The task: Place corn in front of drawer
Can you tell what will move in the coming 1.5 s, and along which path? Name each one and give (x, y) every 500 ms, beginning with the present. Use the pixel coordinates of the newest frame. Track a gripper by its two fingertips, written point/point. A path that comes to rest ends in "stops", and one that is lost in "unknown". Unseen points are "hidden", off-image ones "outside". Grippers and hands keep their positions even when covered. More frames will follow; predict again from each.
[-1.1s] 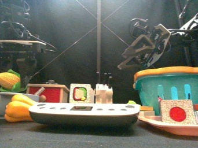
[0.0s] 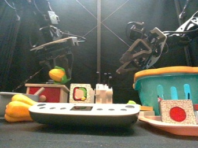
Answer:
toy corn cob: (58, 75) (59, 89) (61, 96) (63, 108)
left gripper: (53, 80)/(69, 79) (56, 92)/(69, 91) (58, 95)/(71, 94) (58, 95)/(75, 93)
right gripper: (120, 61)/(117, 72) (119, 63)/(116, 74) (117, 63)/(114, 73) (113, 60)/(110, 70)

